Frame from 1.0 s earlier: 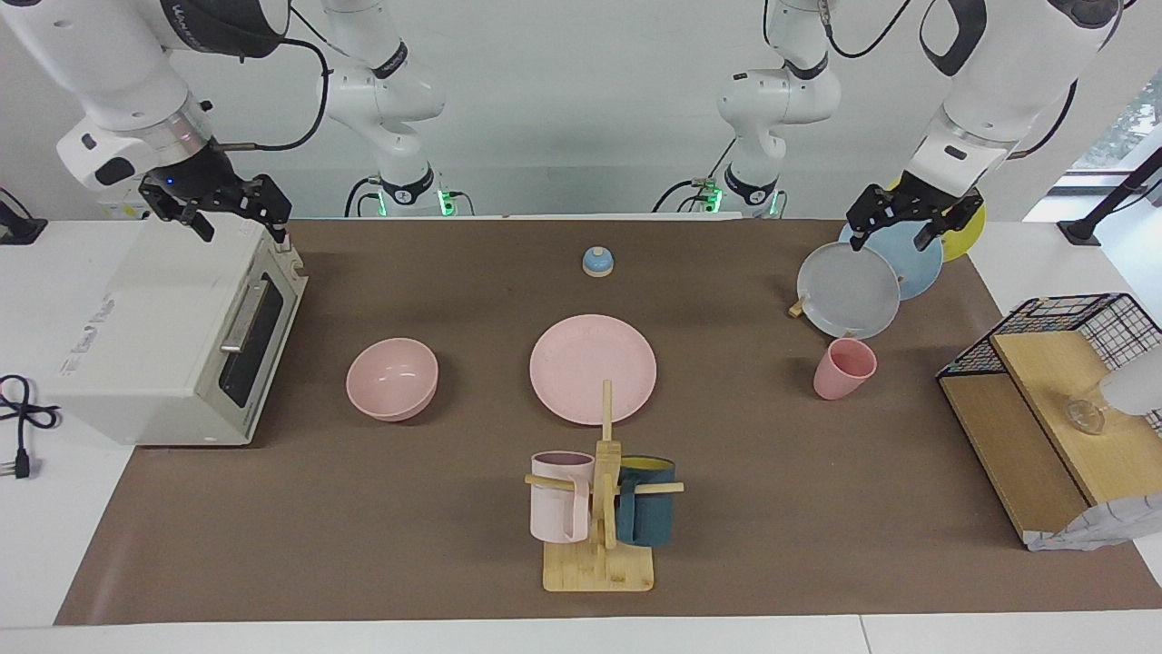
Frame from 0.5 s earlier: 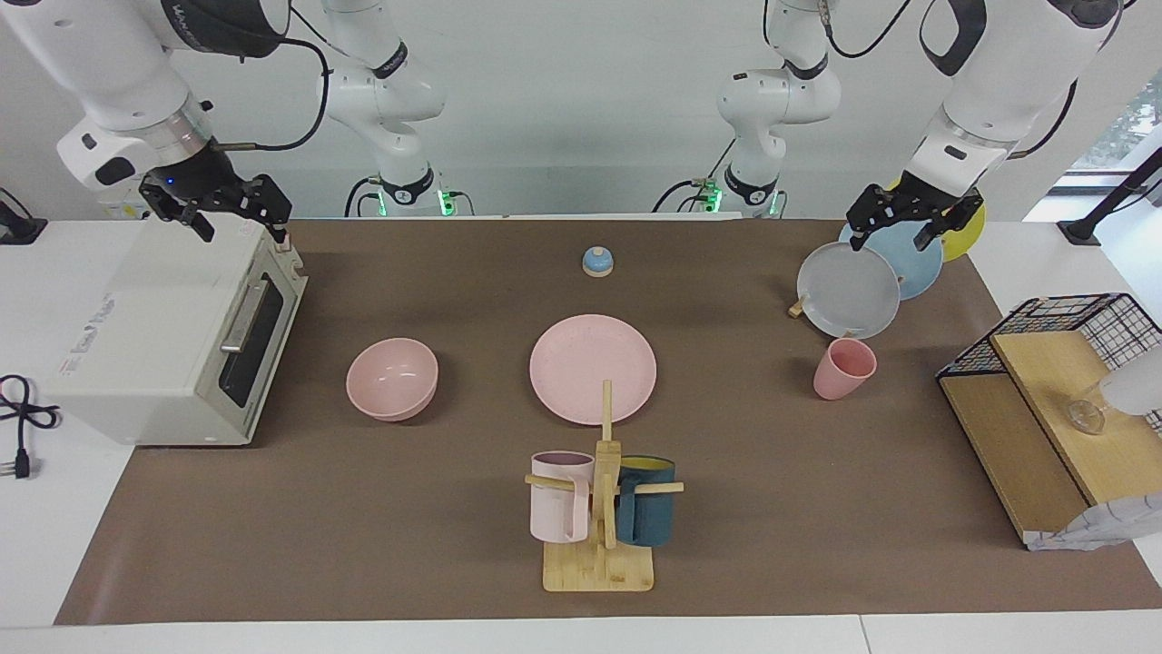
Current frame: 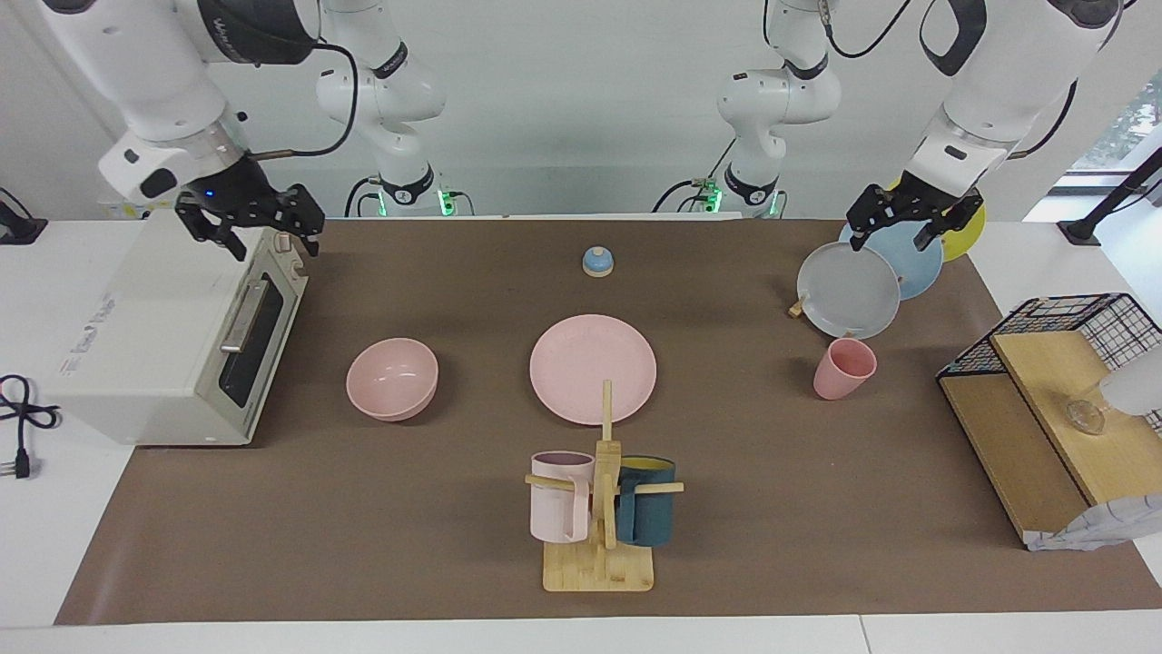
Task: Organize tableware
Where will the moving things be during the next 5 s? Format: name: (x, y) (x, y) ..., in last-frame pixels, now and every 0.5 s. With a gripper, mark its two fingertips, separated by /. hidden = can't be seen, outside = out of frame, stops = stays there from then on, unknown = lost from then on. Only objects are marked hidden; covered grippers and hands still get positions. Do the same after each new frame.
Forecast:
pink bowl: (392, 378) (392, 378) (392, 378) (392, 379) (392, 381) (430, 370) (520, 347) (575, 344) (587, 350) stops
robot's left gripper: (858, 246)/(918, 246) (858, 246)/(918, 246) (858, 246)/(918, 246) (858, 246)/(917, 246) (858, 246)/(917, 246) (859, 246)/(918, 246) (842, 302)/(898, 301) (805, 344)/(854, 341) (804, 356)/(852, 353) (803, 362)/(847, 359) (813, 365)/(827, 364)
robot's right gripper: (241, 253)/(308, 250) (405, 354)/(464, 346) (424, 375)/(474, 368) (422, 377)/(463, 372) (427, 381)/(445, 379) (456, 371)/(458, 370) (595, 344)/(598, 344) (621, 353)/(624, 353) (623, 354)/(626, 354) (623, 353)/(626, 353) (620, 352)/(638, 352)

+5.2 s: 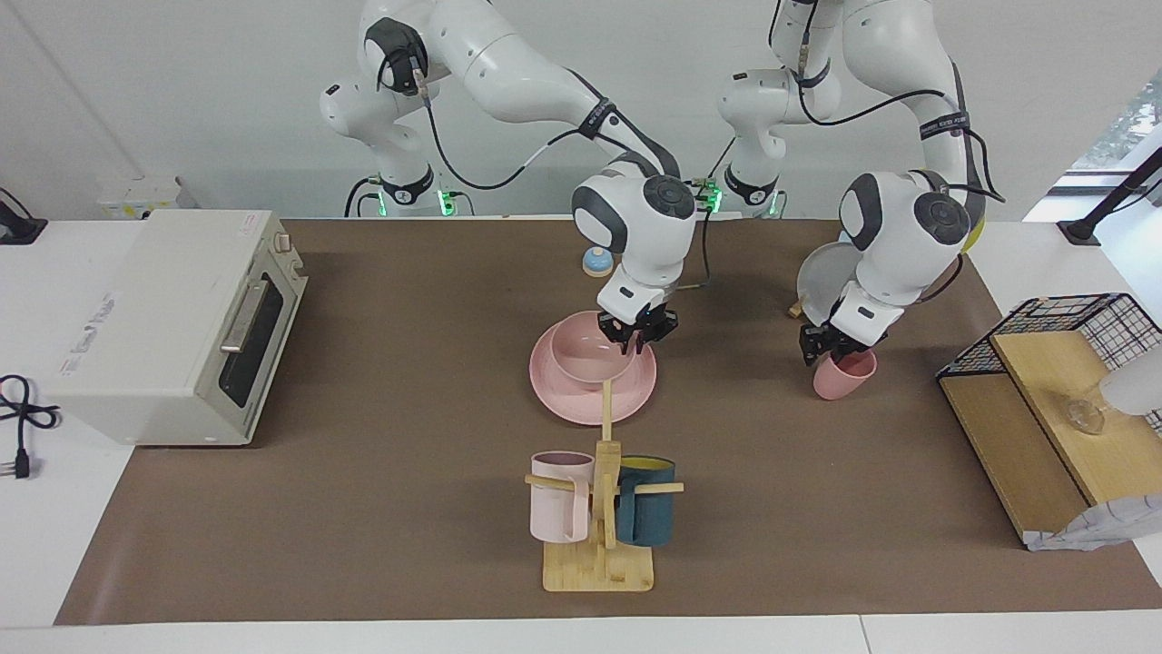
pink cup: (844, 371) (845, 357) (792, 330) (641, 320) (614, 334) (606, 347) (604, 348) (597, 345) stops
robot's left gripper: (821, 366)/(824, 365) (827, 342)/(830, 342) (701, 315)/(705, 314) (599, 318)/(602, 318) (585, 344)/(588, 343) (581, 356)/(584, 355) (579, 362)/(585, 360) (559, 359)/(603, 347) (616, 314)/(668, 300) (840, 279)/(894, 274) (866, 263)/(921, 260)
robot's right gripper: (621, 352)/(641, 352) (548, 339)/(577, 342) (361, 293)/(425, 301) (273, 250)/(340, 254) (254, 263)/(318, 266) (254, 261)/(316, 263) (242, 263)/(305, 264) (231, 261)/(294, 264) (224, 260)/(287, 263) stops

